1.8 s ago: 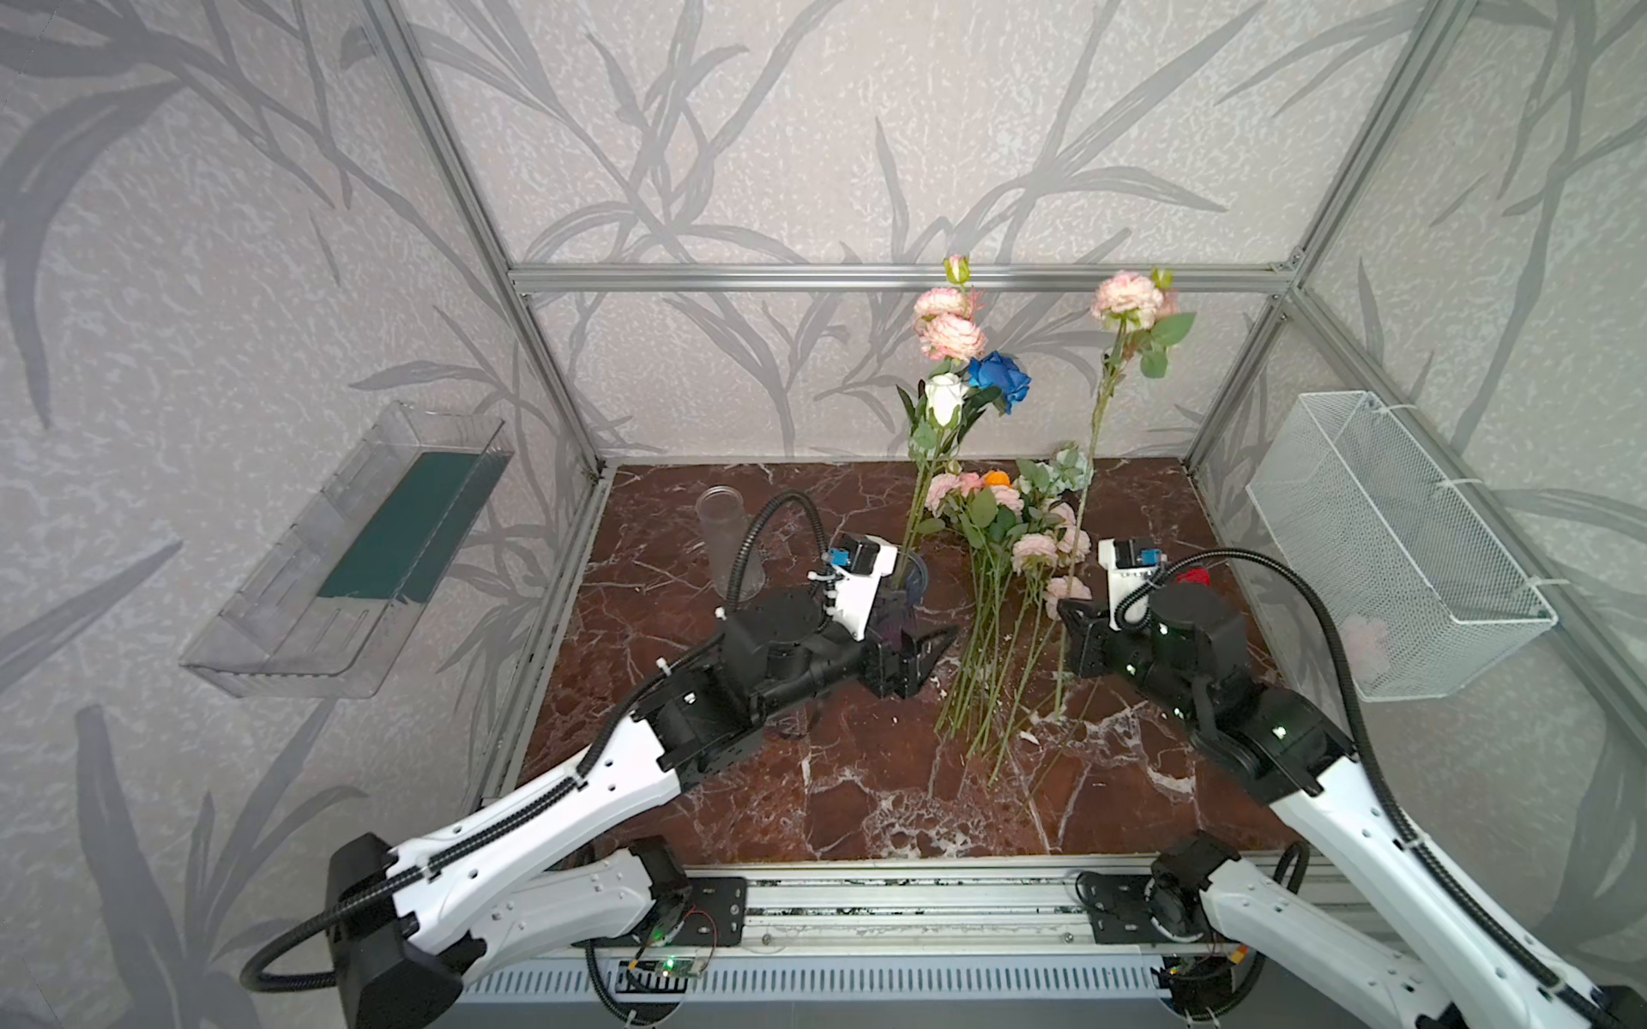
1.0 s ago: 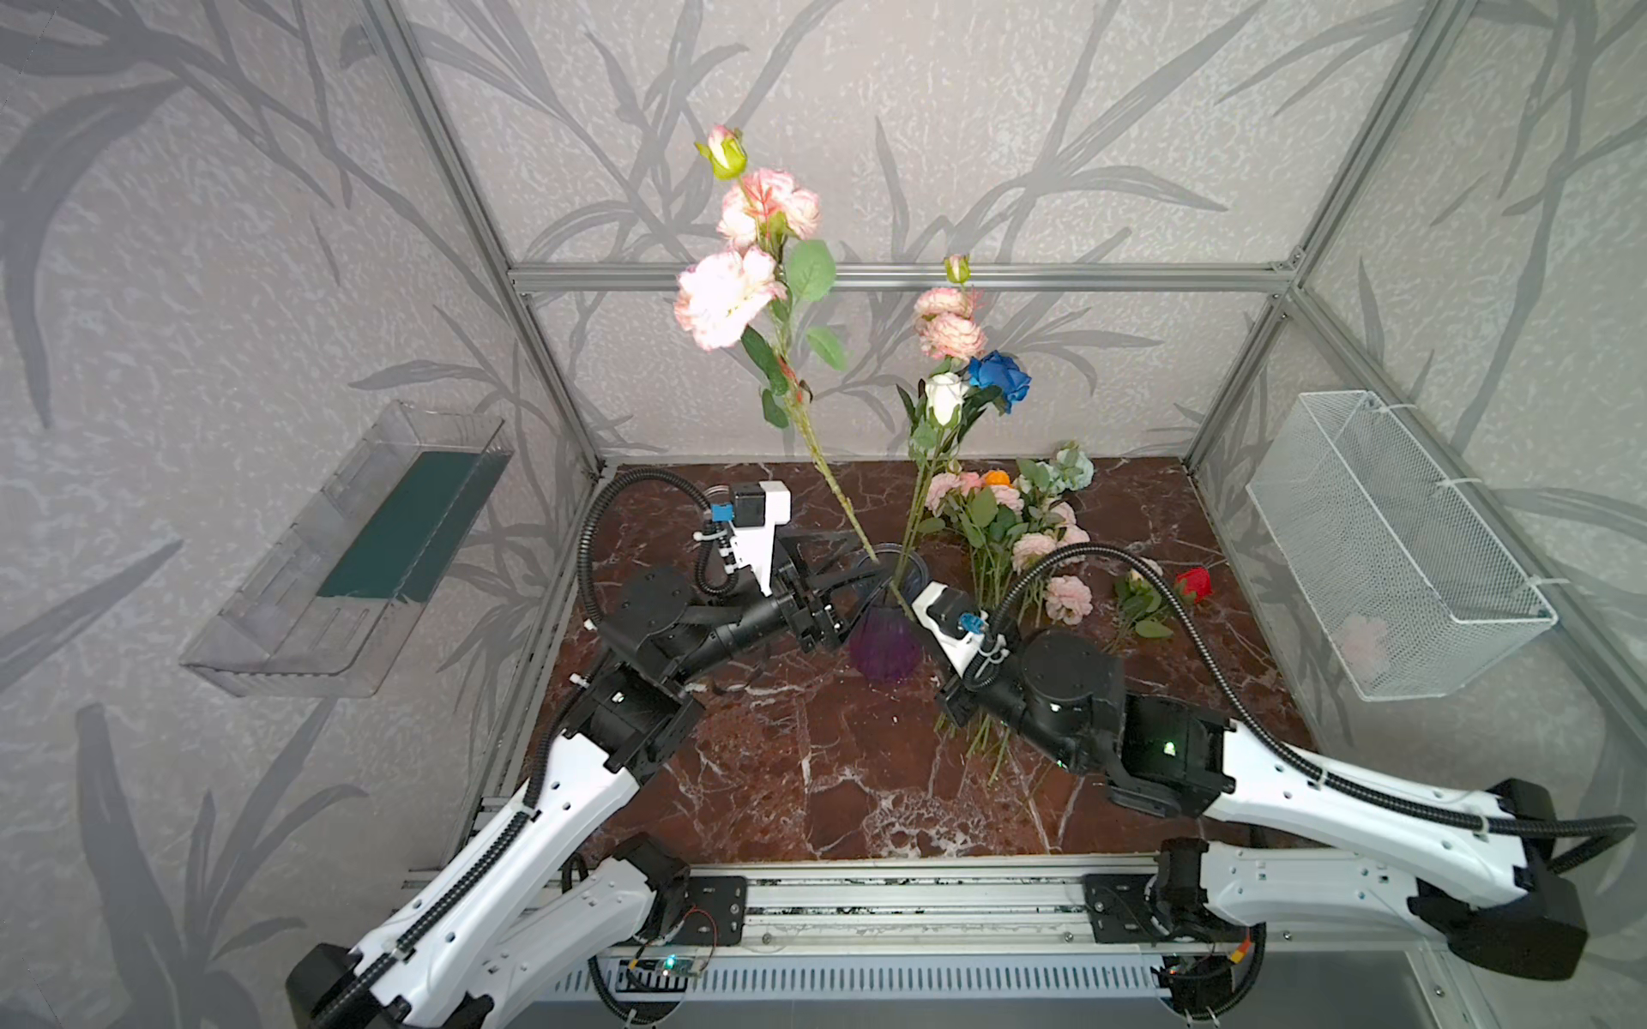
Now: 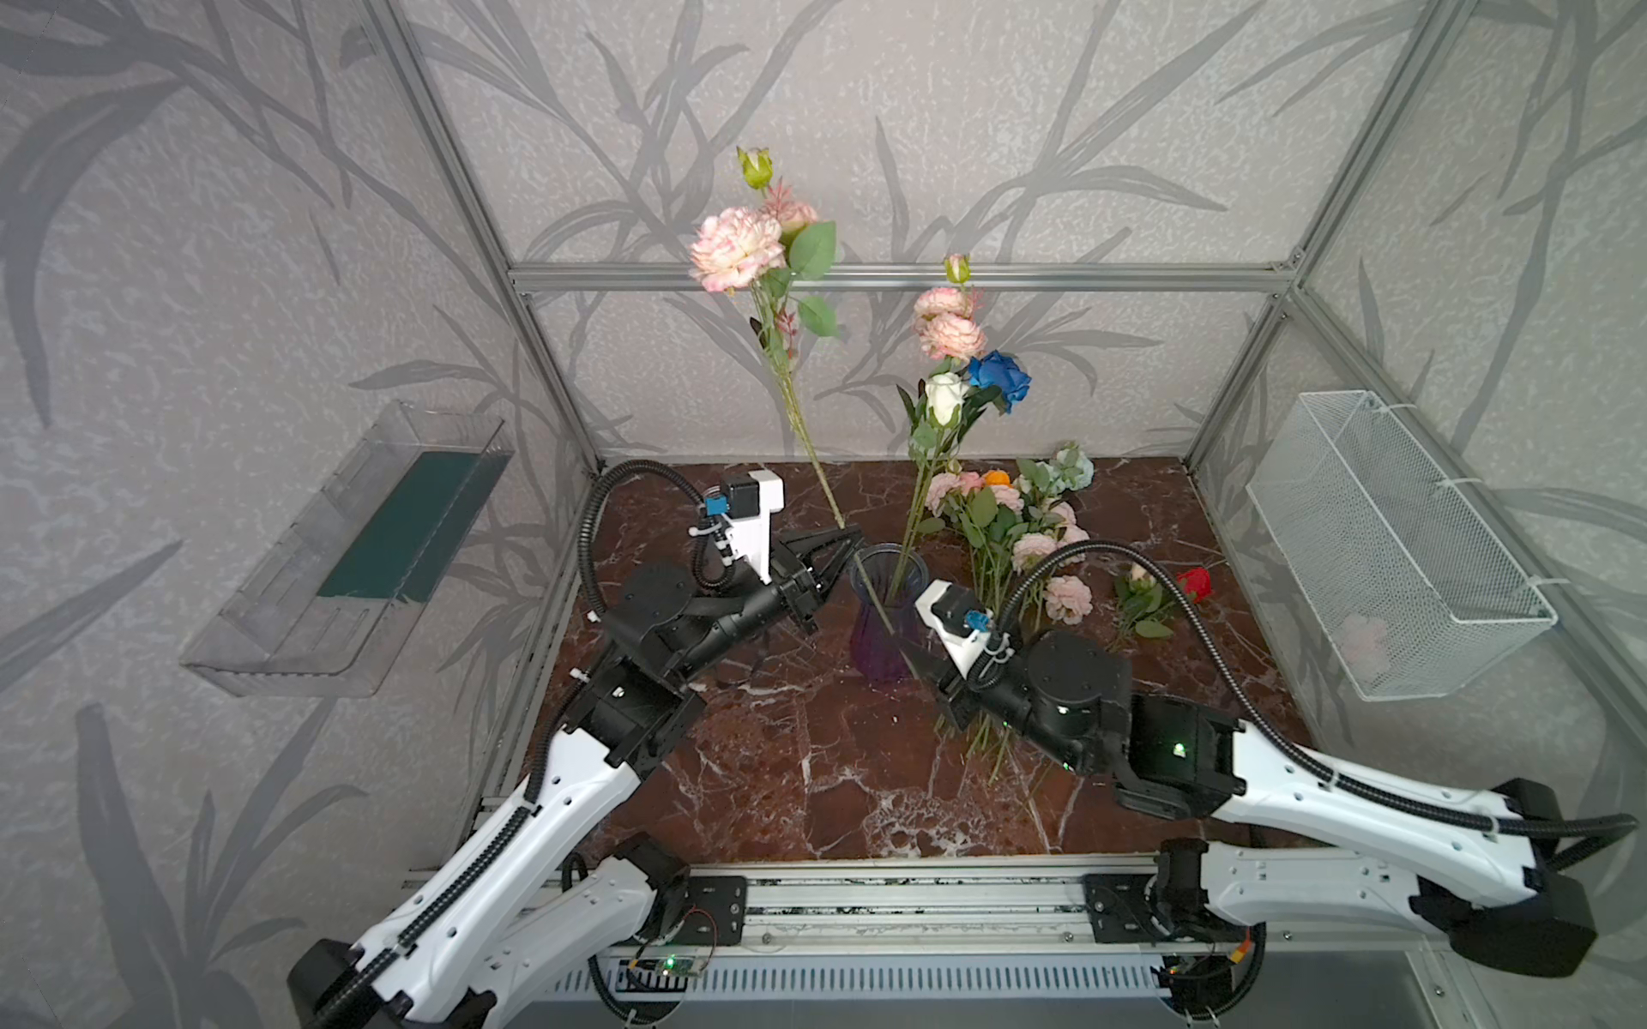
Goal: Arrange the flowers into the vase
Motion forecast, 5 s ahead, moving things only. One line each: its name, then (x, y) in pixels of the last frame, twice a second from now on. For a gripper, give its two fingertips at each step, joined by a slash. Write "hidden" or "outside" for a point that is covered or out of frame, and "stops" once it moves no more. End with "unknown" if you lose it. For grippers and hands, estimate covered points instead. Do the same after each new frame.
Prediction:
peach peony stem: (790, 355) (782, 219) (844, 337) (863, 405) (824, 419) (811, 421) stops
short pink peony stem: (1037, 625) (1037, 625) (1037, 625) (1037, 625) (1037, 625) (1037, 625) (1037, 625) (1054, 607) (1098, 564) (1130, 494) (988, 397)
robot's left gripper: (857, 529)/(858, 530) (849, 425)/(850, 426) (875, 509)/(875, 509) (884, 530)/(892, 533) (880, 538)/(891, 542) (847, 527)/(880, 538) (797, 543)/(853, 548) (803, 547)/(856, 551) (808, 548)/(861, 553) (801, 546)/(856, 551) (735, 539)/(795, 531)
robot's right gripper: (894, 637)/(918, 610) (1029, 595)/(1064, 578) (1037, 603)/(1074, 589) (1038, 595)/(1076, 584) (1037, 595)/(1074, 585) (1051, 596)/(1083, 597) (1015, 676)/(1040, 688) (1016, 663)/(1018, 664) (1069, 619)/(1070, 620) (1078, 577)/(1079, 577) (950, 515)/(952, 513)

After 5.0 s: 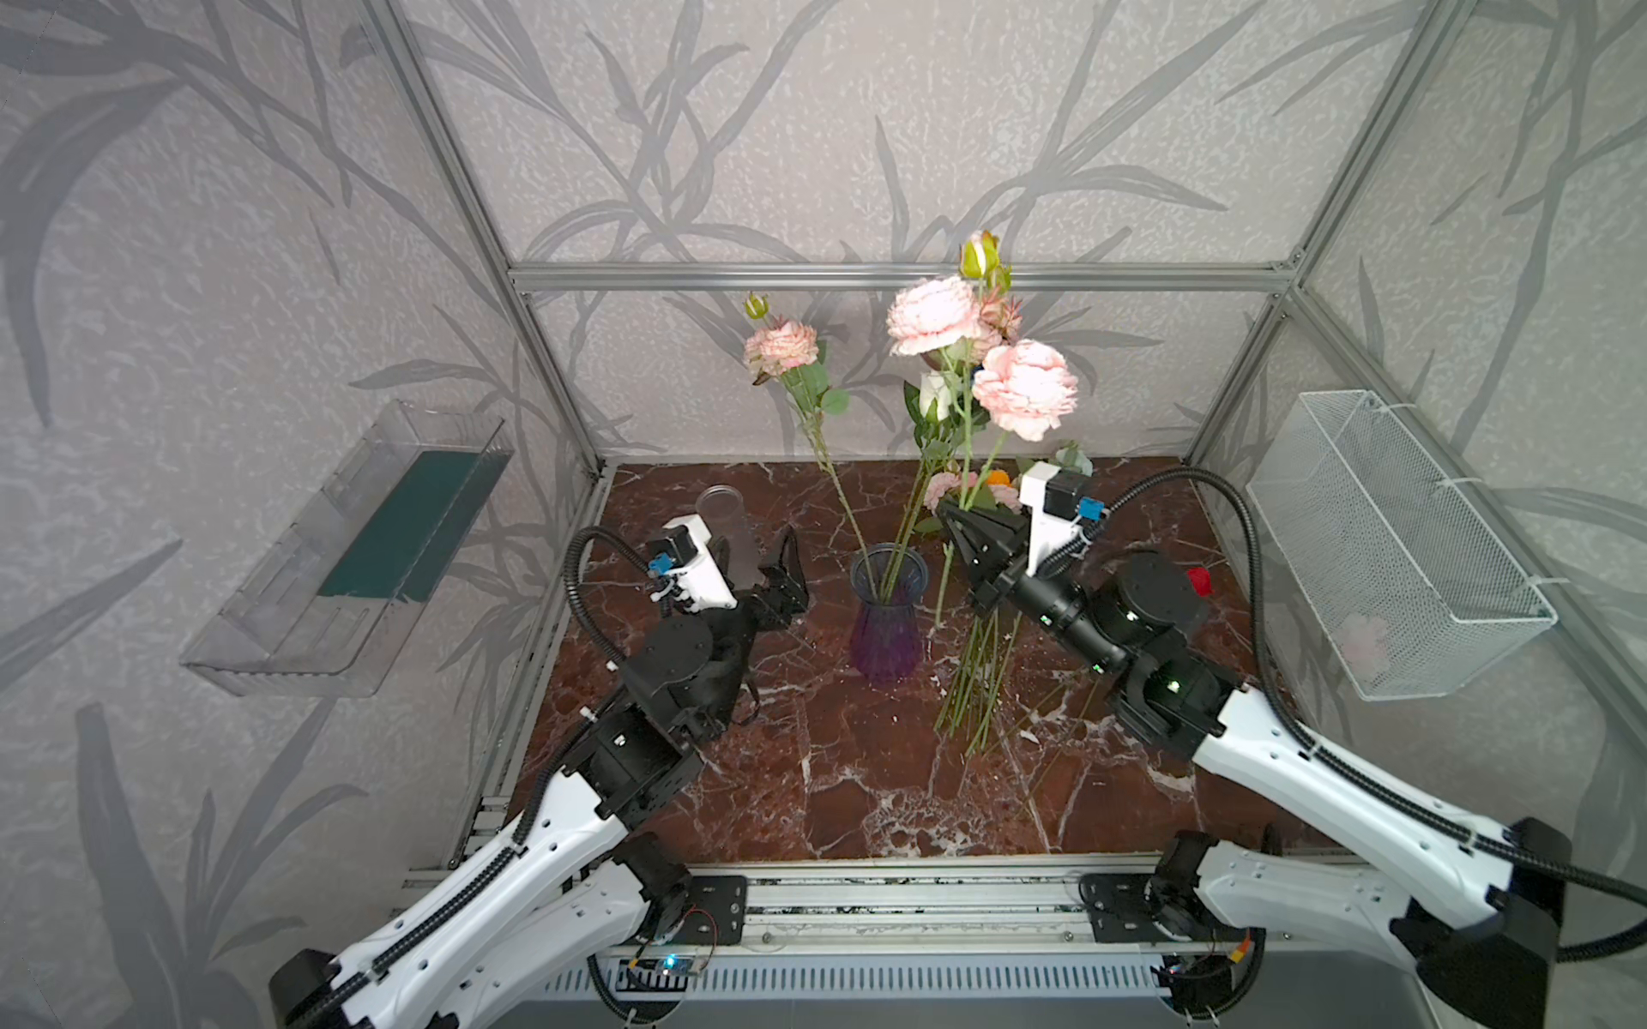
short pink peony stem: (978, 391) (901, 395) (885, 427) (873, 482) (837, 524) stops
pink peony stem: (1032, 587) (1032, 587) (1032, 587) (1032, 587) (1032, 587) (1032, 587) (1032, 587) (1032, 587) (1033, 586) (1043, 580) (1091, 559)
light blue peony stem: (1034, 533) (1034, 533) (1034, 533) (1034, 533) (1034, 533) (1034, 533) (1034, 533) (1034, 533) (1035, 531) (1039, 523) (1059, 501)
robot's left gripper: (731, 539)/(792, 530) (720, 538)/(781, 528) (722, 538)/(783, 527) (721, 536)/(780, 525) (735, 543)/(794, 533) (734, 542)/(791, 535) (817, 541)/(859, 559) (934, 614)/(968, 650) (940, 622)/(974, 661) (929, 611)/(967, 648) (887, 582)/(939, 618)
robot's right gripper: (943, 508)/(944, 507) (874, 481)/(876, 480) (877, 521)/(886, 515) (865, 560)/(886, 547) (875, 586)/(910, 563) (918, 579)/(952, 559) (1051, 598)/(1067, 602) (1017, 633)/(1036, 642) (1004, 630)/(1013, 636) (1015, 619)/(1017, 620) (1060, 609)/(1061, 610)

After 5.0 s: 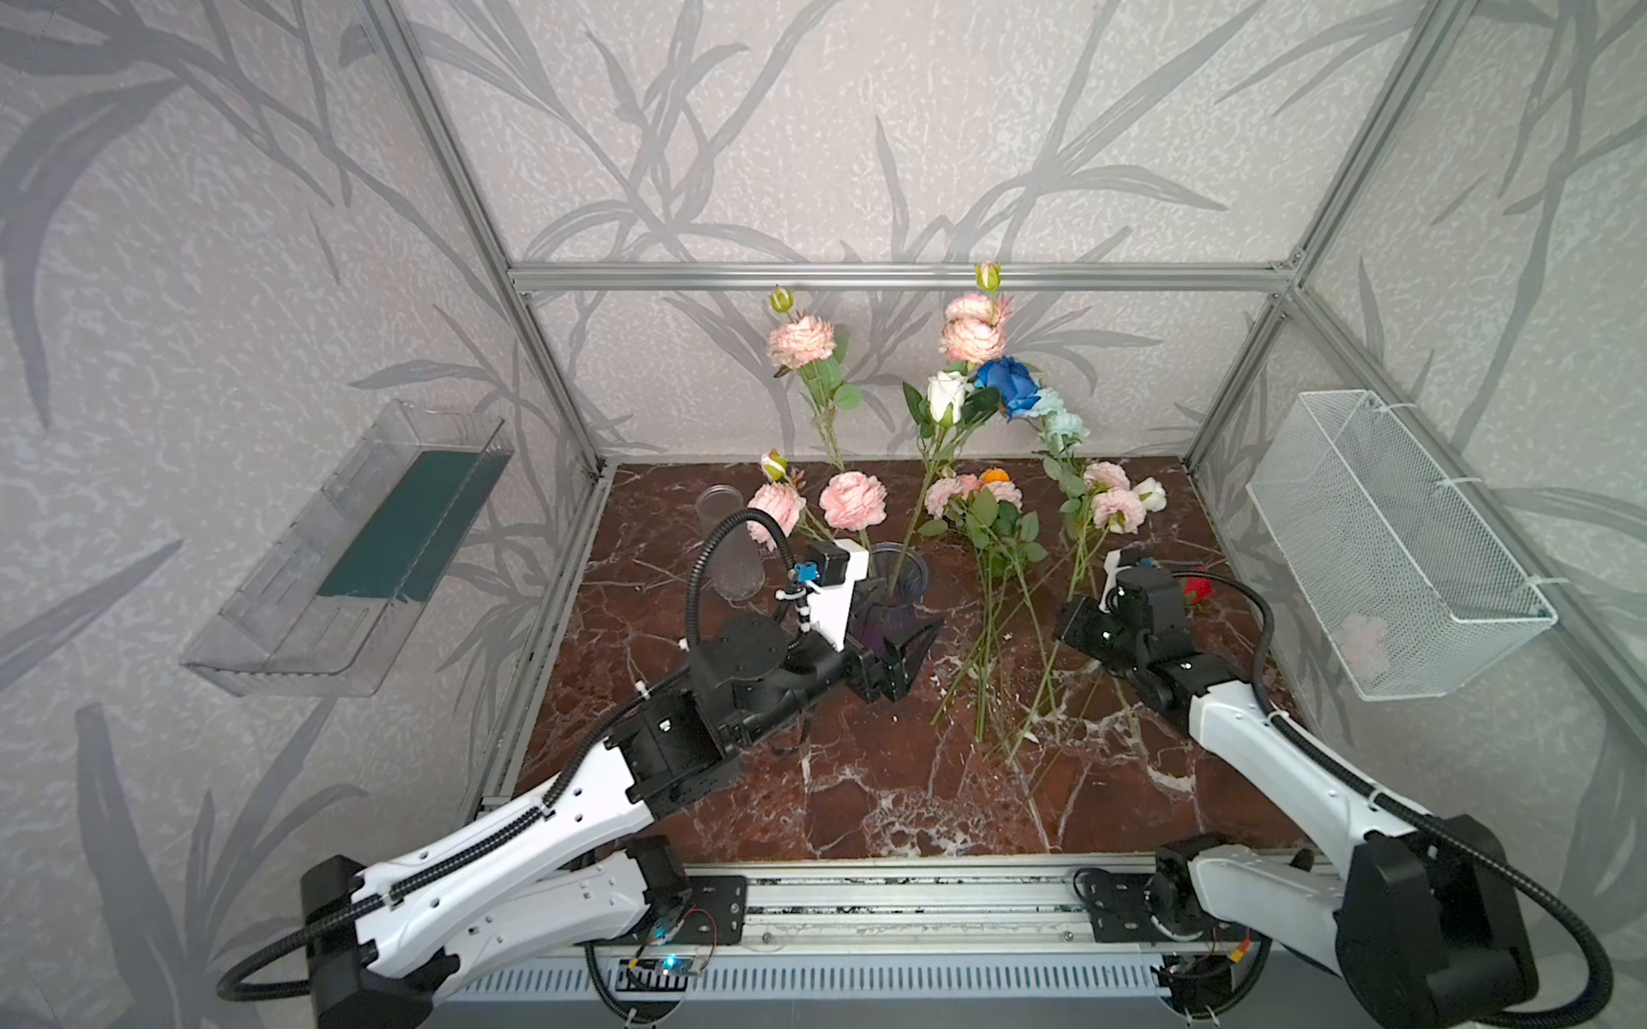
pink peony stem: (1091, 561) (1089, 540) (1101, 481) (1076, 386) (995, 299) (933, 339) (934, 419) (911, 427) (929, 447) stops
light blue peony stem: (1060, 499) (1042, 530) stops
robot's left gripper: (890, 583)/(941, 621) (872, 574)/(926, 609) (846, 568)/(904, 595) (716, 562)/(785, 555) (703, 558)/(772, 547) (710, 558)/(777, 548) (715, 560)/(781, 549) (717, 559)/(782, 548) (721, 560)/(786, 549) stops
robot's right gripper: (1057, 609)/(1059, 610) (1052, 610)/(1054, 611) (1053, 586)/(1055, 586) (1022, 529)/(1023, 527) (925, 446)/(927, 445) (893, 459)/(895, 458) (892, 506)/(903, 501) (878, 522)/(902, 510) (878, 545)/(911, 529) (885, 563)/(922, 544) (920, 582)/(953, 561)

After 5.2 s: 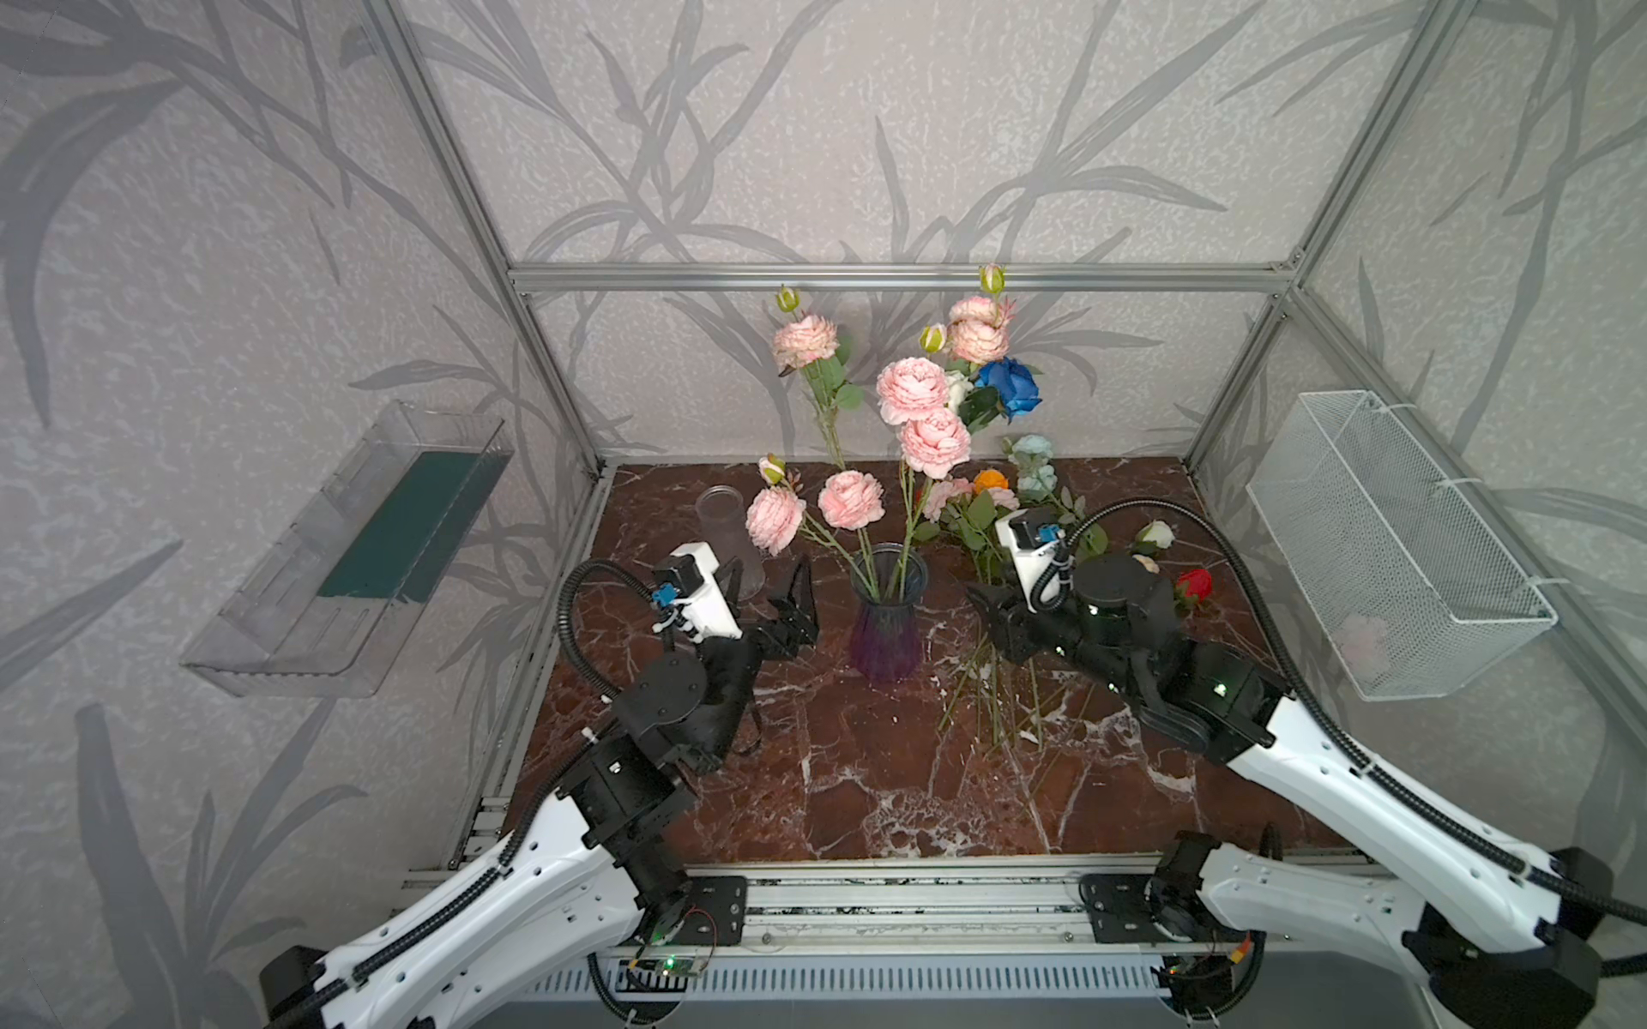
light blue peony stem: (1055, 530) (1055, 530) (1055, 530) (1055, 530) (1101, 538) (1091, 489) (1109, 412) (1123, 355) (1137, 299) (1102, 259) (1027, 256)
robot's left gripper: (744, 559)/(806, 556) (853, 570)/(904, 592) (861, 575)/(910, 599) (861, 575)/(911, 599) (860, 574)/(910, 598) (860, 574)/(910, 598) (848, 568)/(900, 592) (789, 549)/(846, 562) (689, 555)/(750, 538) (684, 555)/(745, 537) (672, 556)/(733, 536)
robot's right gripper: (964, 584)/(994, 568) (1058, 563)/(1084, 563) (1070, 538)/(1100, 534) (1085, 558)/(1110, 553) (1098, 560)/(1100, 560) (1091, 521)/(1093, 520) (1100, 473)/(1102, 473) (1079, 480)/(1081, 480) (1051, 455)/(1054, 454) (1011, 424)/(1013, 423) (963, 408)/(965, 407)

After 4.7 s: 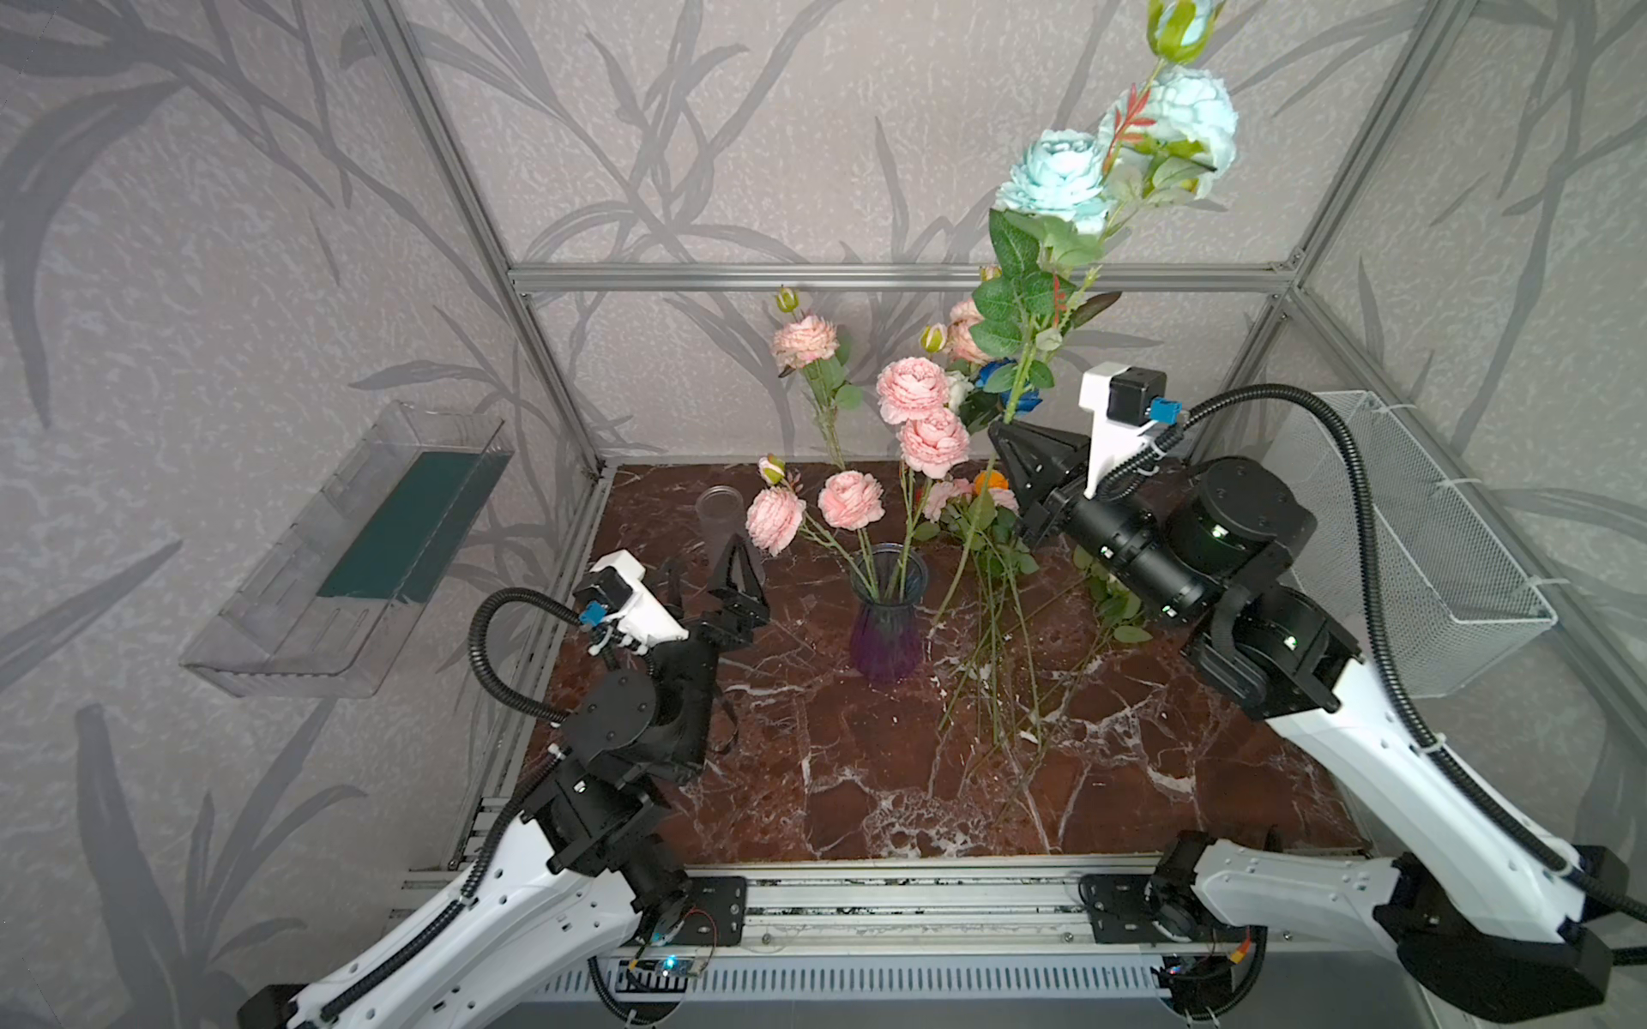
light blue peony stem: (1086, 247) (998, 261) (914, 293) (835, 380) (757, 467) (736, 500) stops
robot's left gripper: (679, 555)/(740, 536) (672, 556)/(733, 536) (674, 555)/(735, 535) (679, 555)/(740, 535) (685, 555)/(746, 536) (697, 553)/(759, 538) (701, 553)/(763, 539) (744, 559)/(798, 548) (775, 570)/(827, 563) stops
robot's right gripper: (991, 426)/(993, 425) (953, 391)/(955, 390) (893, 437)/(895, 436) (884, 483)/(905, 474) (895, 484)/(921, 473) (909, 482)/(935, 471) (989, 499)/(1015, 490) (1014, 575)/(1036, 575) (1012, 609)/(1031, 610) stops

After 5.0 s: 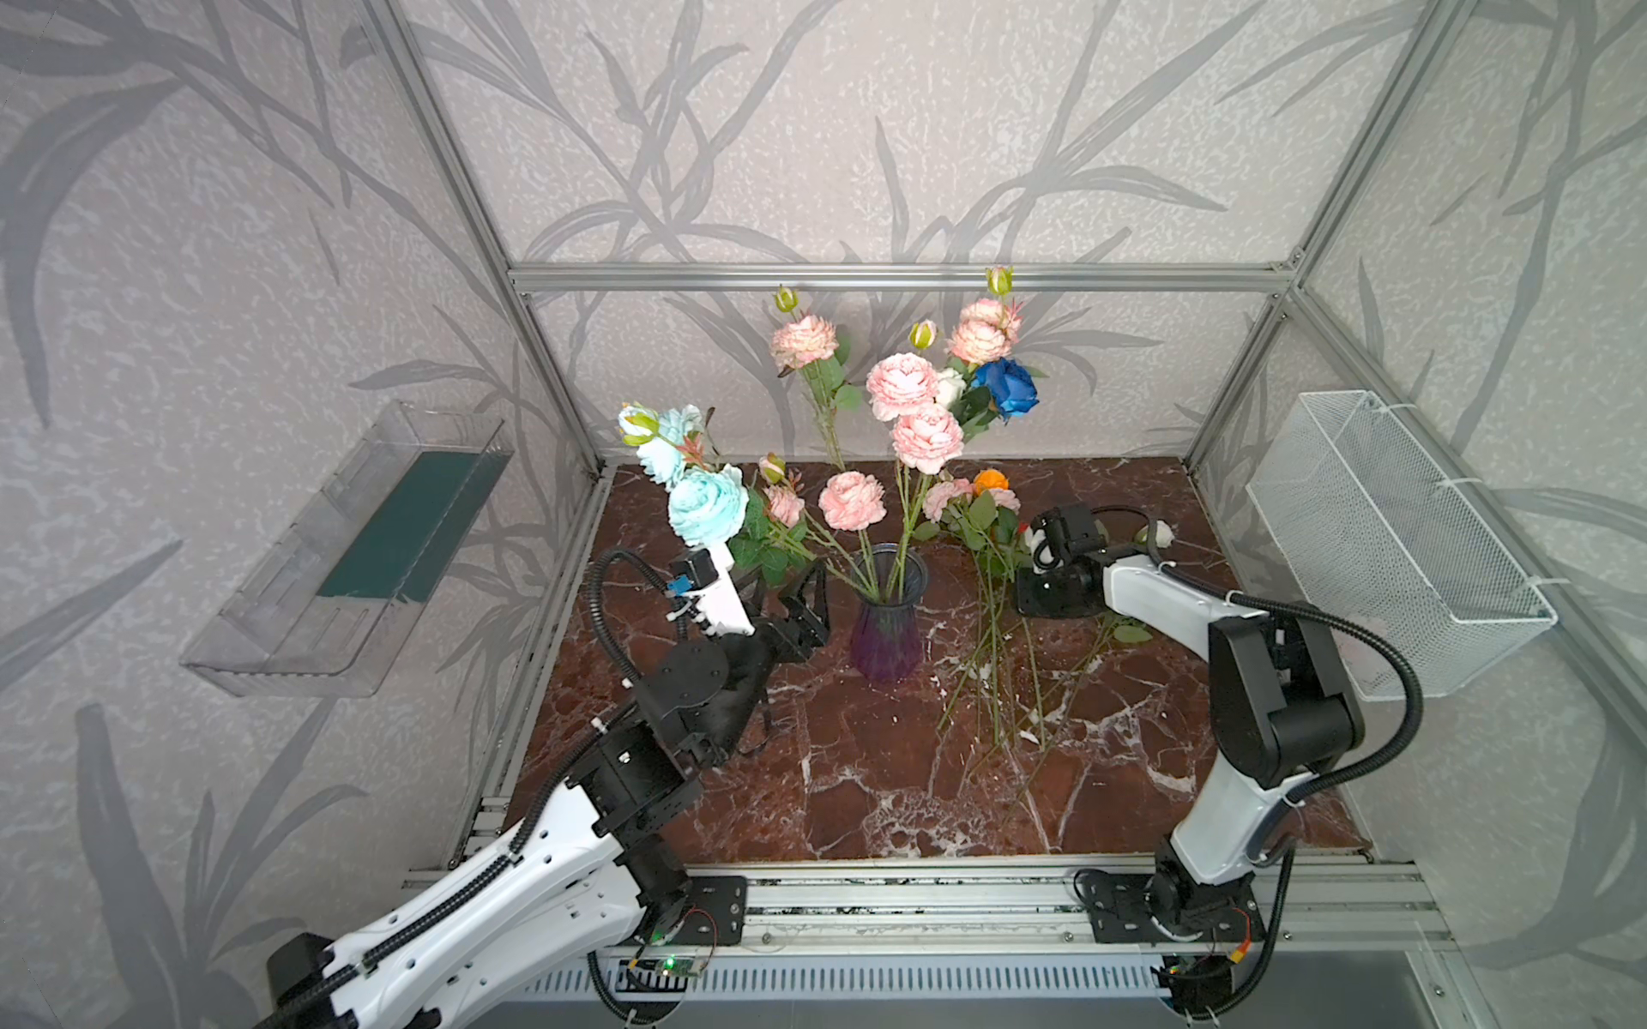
leafy pink peony stem: (993, 563) (1029, 525) (1081, 478) (1164, 405) (1079, 341) (948, 328) (884, 363) (865, 425) (824, 499) (798, 508) (798, 509)
robot's left gripper: (770, 568)/(822, 563) (769, 568)/(821, 562) (762, 566)/(814, 561) (741, 561)/(796, 556) (709, 556)/(768, 548) (690, 554)/(750, 543) (693, 553)/(753, 543) (696, 553)/(756, 543) (701, 553)/(761, 543) (701, 553)/(762, 545) (646, 608)/(691, 600)
robot's right gripper: (1011, 601)/(1026, 603) (1021, 598)/(1023, 598) (1061, 545)/(1063, 546) (1116, 518)/(1119, 518) (1036, 479)/(1038, 478) (933, 448)/(935, 446) (908, 460)/(911, 458) (885, 509)/(903, 497) (901, 525)/(925, 509) (952, 555)/(982, 537) (982, 583)/(1015, 571)

